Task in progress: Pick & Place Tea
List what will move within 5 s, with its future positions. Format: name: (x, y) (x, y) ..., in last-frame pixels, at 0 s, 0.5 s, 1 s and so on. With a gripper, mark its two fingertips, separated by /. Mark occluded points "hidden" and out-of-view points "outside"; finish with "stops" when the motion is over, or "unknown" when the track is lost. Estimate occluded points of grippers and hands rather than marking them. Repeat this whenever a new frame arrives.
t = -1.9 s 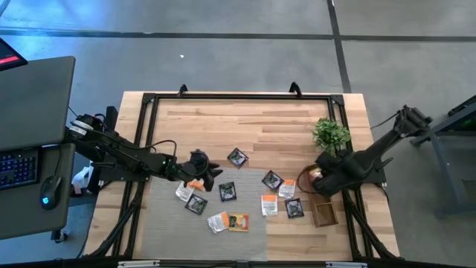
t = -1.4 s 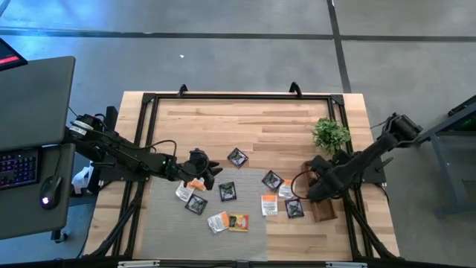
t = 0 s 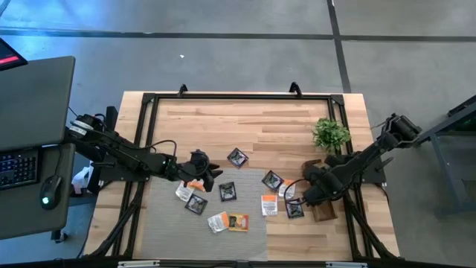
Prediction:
robot's left gripper: (220, 167)/(223, 172) (220, 167)/(223, 172) (220, 167)/(223, 172) (220, 167)/(223, 172) (220, 170)/(223, 175) (222, 189)/(223, 195) (231, 214)/(232, 220) (232, 217)/(235, 222) (230, 215)/(234, 220) (229, 217)/(234, 221) (234, 217)/(239, 220)
robot's right gripper: (318, 177)/(318, 177) (315, 170)/(315, 170) (315, 170)/(315, 170) (314, 167)/(314, 167) (281, 175)/(282, 174) (250, 210)/(248, 203) (249, 226)/(247, 222) (249, 222)/(249, 222) (246, 219)/(245, 219) (250, 216)/(250, 216) (251, 215)/(251, 215)

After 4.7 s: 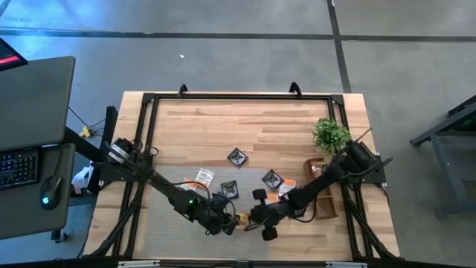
yellow and red tea packet: (239, 221) (241, 220) (242, 219) (244, 216) (245, 213) hidden hidden hidden (268, 190) hidden (314, 170)
robot's left gripper: (230, 218)/(235, 221) (233, 219)/(238, 222) (237, 218)/(237, 218) (237, 218)/(237, 218) (237, 203)/(237, 203) (236, 199)/(236, 199) (236, 198)/(236, 198) (238, 197)/(238, 198) (237, 186)/(239, 191) stops
robot's right gripper: (251, 215)/(251, 215) (251, 214)/(251, 214) (248, 215)/(248, 215) (250, 214)/(249, 210) (245, 203)/(245, 194) (238, 200)/(238, 194) (239, 201)/(239, 198) (243, 198)/(243, 198) (269, 173)/(269, 173) (321, 162)/(321, 162) (319, 162)/(319, 162)

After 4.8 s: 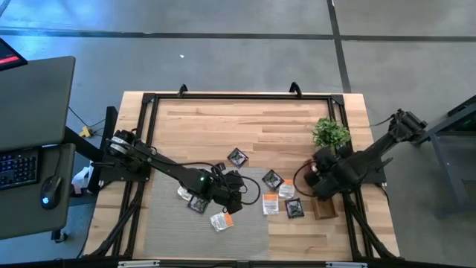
robot's left gripper: (237, 182)/(239, 188) (237, 182)/(239, 188) (237, 183)/(239, 189) (237, 184)/(239, 189) (237, 185)/(239, 191) (237, 185)/(239, 191) (237, 185)/(240, 190) (236, 186)/(239, 191) (237, 186)/(239, 191) (245, 189)/(248, 194) (263, 193)/(266, 198)
robot's right gripper: (320, 161)/(320, 161) (317, 163)/(317, 163) (319, 165)/(319, 165) (325, 171)/(330, 168) (321, 174)/(323, 172) (319, 171)/(319, 171) (320, 167)/(320, 167) (322, 158)/(323, 158) stops

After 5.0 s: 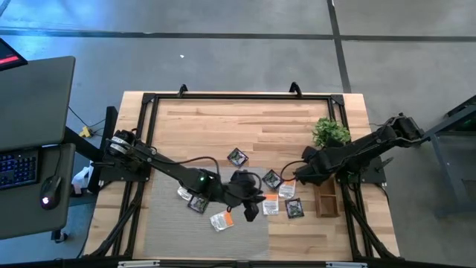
robot's left gripper: (263, 193)/(266, 198) (266, 193)/(269, 198) (266, 193)/(269, 198) (260, 186)/(262, 192) (233, 143)/(237, 148) (233, 140)/(236, 145) (234, 144)/(237, 149) stops
robot's right gripper: (320, 161)/(324, 155) (318, 162)/(322, 157) (319, 163)/(322, 157) (319, 163)/(322, 157) (319, 163)/(322, 157) (316, 164)/(320, 158) (317, 168)/(320, 162) (319, 171)/(321, 164) (321, 165)/(323, 159) (325, 163)/(328, 157) (325, 162)/(326, 161)

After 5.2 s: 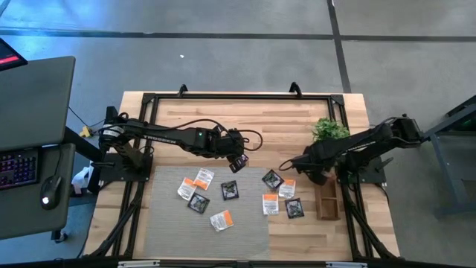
robot's left gripper: (236, 145)/(240, 150) (236, 145)/(239, 150) (236, 145)/(239, 150) (237, 146)/(239, 151) (235, 149)/(238, 154) (216, 150)/(219, 155) (198, 145)/(202, 150) (213, 155)/(215, 159) (212, 152)/(215, 156) (211, 148)/(214, 152) (209, 142)/(213, 145)
robot's right gripper: (327, 163)/(327, 162) (326, 159)/(326, 159) (328, 162)/(328, 162) (327, 167)/(328, 167) (328, 171)/(332, 166) (287, 195)/(288, 188) (277, 185)/(278, 177) (268, 175)/(268, 167) (268, 174)/(268, 170) (270, 160)/(270, 160) (272, 167)/(272, 164)

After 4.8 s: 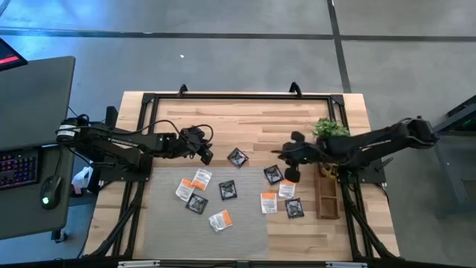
black tea packet: (274, 175) (274, 175) (271, 174) (274, 170) hidden hidden hidden hidden hidden hidden (328, 187)
robot's left gripper: (209, 141)/(212, 144) (210, 143)/(213, 147) (211, 145)/(214, 149) (211, 145)/(214, 149) (211, 145)/(214, 149) (211, 145)/(214, 149) (211, 149)/(214, 152) (211, 147)/(214, 151) (211, 147)/(214, 151) (211, 148)/(214, 152) (222, 154)/(225, 157)
robot's right gripper: (277, 159)/(277, 158) (270, 170)/(270, 162) (272, 173)/(271, 166) (272, 168)/(272, 167) (300, 158)/(300, 158) (337, 178)/(337, 178) (344, 180)/(344, 180) (342, 182)/(344, 181) (330, 183)/(335, 180) (288, 175)/(290, 172) (249, 170)/(250, 164)

